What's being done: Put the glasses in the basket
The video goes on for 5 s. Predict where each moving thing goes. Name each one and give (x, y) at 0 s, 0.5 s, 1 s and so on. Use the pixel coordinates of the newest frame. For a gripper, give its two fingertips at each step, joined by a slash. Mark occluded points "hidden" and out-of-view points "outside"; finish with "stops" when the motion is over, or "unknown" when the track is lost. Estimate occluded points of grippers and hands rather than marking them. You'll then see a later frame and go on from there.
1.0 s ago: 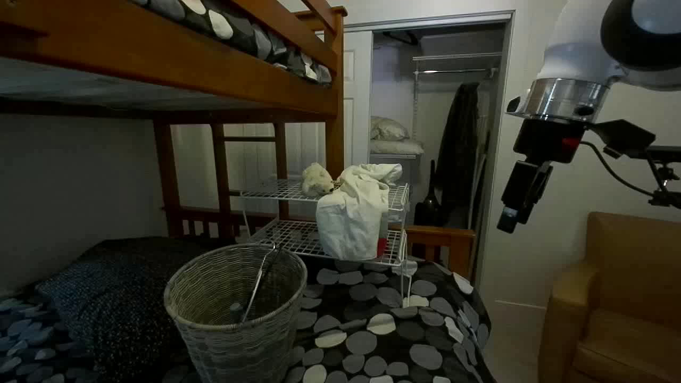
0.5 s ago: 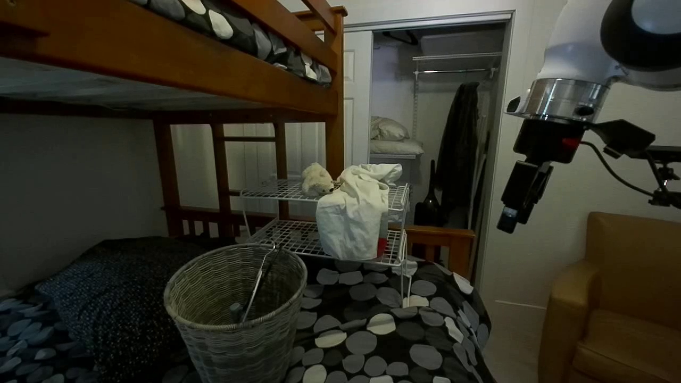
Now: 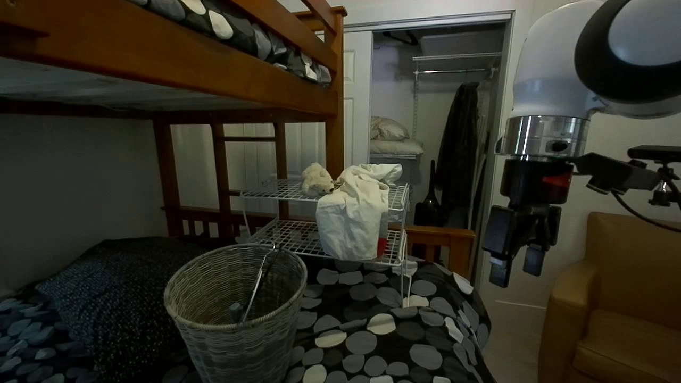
gripper: (530, 274)/(500, 284) (501, 313)/(459, 335) (494, 328)/(450, 354) (473, 318)/(427, 337) (423, 333)/(383, 336) (405, 382)/outside outside outside outside outside outside

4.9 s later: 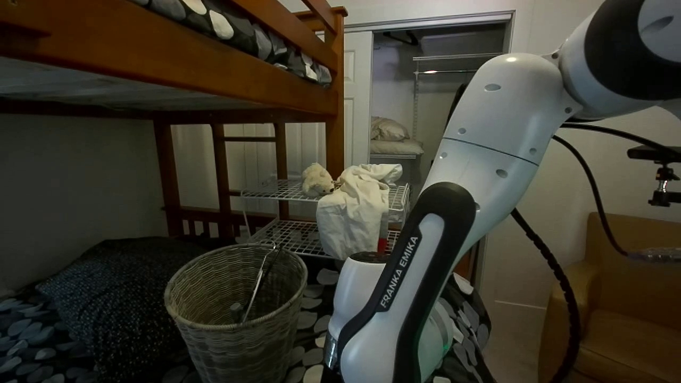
clear glasses: hidden hidden hidden hidden hidden (309, 336) (243, 292) (241, 298) stops
gripper: outside outside outside outside outside (333, 330)/(329, 328) (258, 270)/(253, 267) (245, 239)/(240, 236) (248, 230)/(240, 222) (264, 245)/(238, 220) (334, 212)/(310, 183)

